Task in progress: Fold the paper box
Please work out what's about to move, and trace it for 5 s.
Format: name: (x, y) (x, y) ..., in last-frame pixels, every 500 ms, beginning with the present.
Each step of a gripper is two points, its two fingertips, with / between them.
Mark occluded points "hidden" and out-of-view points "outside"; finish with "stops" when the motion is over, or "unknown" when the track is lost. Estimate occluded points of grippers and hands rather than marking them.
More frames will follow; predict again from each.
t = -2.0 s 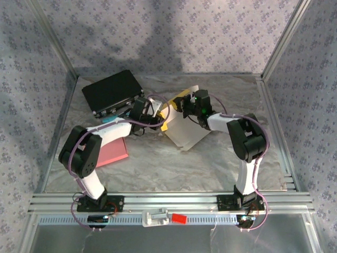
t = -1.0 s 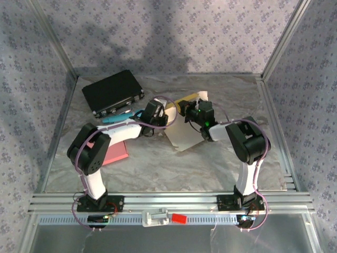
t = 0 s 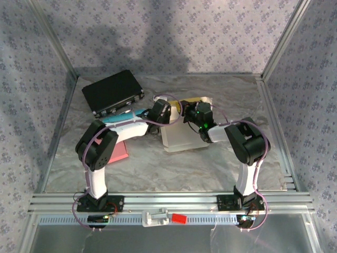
yellow and white paper box: (185, 124) (185, 124) (184, 125) (182, 125) (179, 122) (176, 120) (178, 122) (180, 120) (180, 116) (181, 113) (181, 113)
robot's left gripper: (163, 114)/(163, 114) (163, 115)/(163, 115) (160, 116)/(160, 116) (157, 116)/(158, 116) (149, 113)/(149, 113) (150, 114)/(151, 114) (153, 115)/(153, 115) (154, 114)/(154, 114) (152, 106)/(153, 106) stops
robot's right gripper: (177, 103)/(177, 103) (176, 103)/(176, 103) (175, 105)/(175, 105) (175, 104)/(176, 111) (201, 83)/(203, 91) (193, 86)/(198, 93) (190, 91)/(196, 96) (186, 91)/(191, 97) (199, 92)/(205, 98) (199, 103)/(205, 107) (198, 105)/(201, 107)

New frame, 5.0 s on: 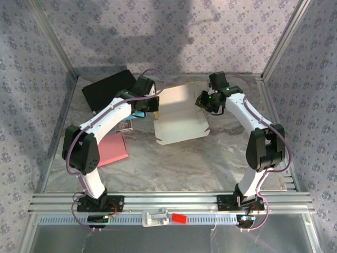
yellow and white paper box: (181, 113) (181, 113) (175, 102) (172, 94) (175, 95) (178, 97) (179, 98) stops
robot's left gripper: (155, 106)/(155, 106) (155, 106)/(155, 106) (152, 100)/(152, 100) (153, 87)/(153, 87) (160, 90)/(161, 90) (163, 92)/(163, 92) (163, 93)/(163, 93) stops
robot's right gripper: (198, 105)/(201, 107) (192, 106)/(195, 108) (196, 93)/(201, 96) (219, 72)/(222, 74) (200, 73)/(203, 74) (196, 78)/(199, 77) (195, 81)/(200, 80) (195, 82)/(202, 81) (194, 83)/(201, 81) stops

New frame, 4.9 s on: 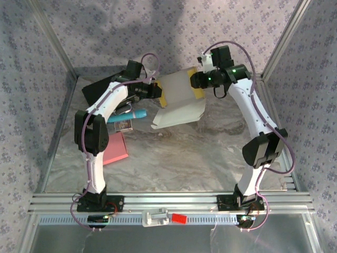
yellow and white paper box: (180, 99) (182, 99) (185, 99) (188, 98) (189, 99) (191, 99) (193, 98) (194, 97) stops
robot's left gripper: (162, 95)/(163, 95) (162, 96)/(162, 96) (164, 96)/(164, 96) (165, 94)/(165, 94) (167, 95)/(167, 95) (168, 96)/(168, 96) (168, 95)/(169, 95) stops
robot's right gripper: (192, 82)/(200, 81) (200, 83)/(200, 83) (201, 83)/(204, 82) (205, 82)/(206, 82) (207, 82)/(207, 82) (209, 83)/(211, 83) (209, 83)/(213, 83) (210, 82)/(211, 82) (210, 83)/(210, 83) (209, 79)/(213, 79) (211, 79)/(212, 79)

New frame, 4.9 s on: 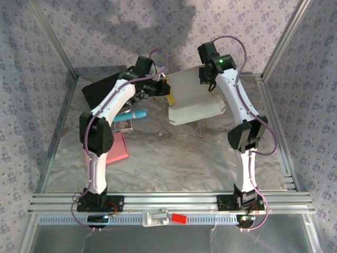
yellow and white paper box: (195, 94) (195, 97) (196, 99) (196, 100) (196, 101) (185, 124) (183, 133) stops
robot's left gripper: (169, 93)/(170, 93) (170, 93)/(170, 93) (171, 96)/(171, 96) (170, 99)/(170, 99) (170, 99)/(171, 99) (165, 120)/(165, 120) (164, 128)/(164, 128) (164, 127)/(165, 127) (163, 128)/(163, 128) (160, 126)/(161, 126) (158, 125)/(164, 125)
robot's right gripper: (210, 79)/(212, 79) (212, 78)/(212, 78) (213, 80)/(213, 80) (208, 83)/(215, 82) (211, 85)/(213, 85) (205, 111)/(205, 111) (204, 122)/(204, 122) (204, 124)/(204, 124) stops

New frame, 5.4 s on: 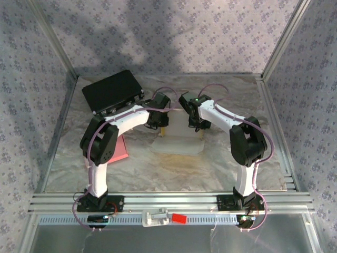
yellow and white paper box: (181, 132) (181, 132) (180, 132) (181, 133) (189, 132) (189, 128) stops
robot's left gripper: (161, 123)/(164, 123) (163, 122)/(163, 122) (160, 124)/(163, 124) (161, 122)/(168, 121) (153, 112)/(160, 110) (149, 139)/(154, 137) (165, 140)/(170, 138) (168, 131)/(172, 129) (167, 125)/(170, 122) (164, 122)/(168, 119) (153, 122)/(158, 120)
robot's right gripper: (203, 126)/(203, 126) (203, 126)/(203, 126) (202, 127)/(202, 127) (204, 128)/(204, 128) (210, 135)/(210, 135) (208, 143)/(208, 143) (200, 141)/(205, 147) (190, 117)/(199, 121) (169, 121)/(177, 119) (176, 115)/(176, 115) (186, 104)/(186, 104)

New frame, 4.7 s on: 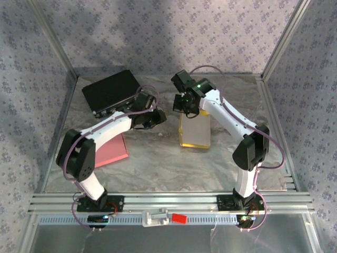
yellow and white paper box: (193, 129) (188, 129) (182, 128) (182, 127) (183, 127) (183, 127) (183, 127) (183, 126) (182, 125) (180, 126) (170, 137)
robot's left gripper: (160, 122)/(165, 120) (149, 130)/(154, 128) (141, 137)/(147, 135) (143, 136)/(148, 134) (151, 119)/(157, 119) (155, 114)/(160, 114) (156, 113)/(160, 113) (159, 114)/(161, 114) (161, 111)/(161, 111) (153, 120)/(153, 120) (147, 122)/(147, 122)
robot's right gripper: (182, 110)/(182, 110) (185, 103)/(186, 103) (182, 106)/(182, 107) (184, 93)/(188, 100) (215, 104)/(221, 105) (207, 108)/(213, 106) (205, 107)/(210, 105) (204, 107)/(208, 105) (205, 106)/(209, 105) (200, 102)/(204, 100) (196, 116)/(199, 113)

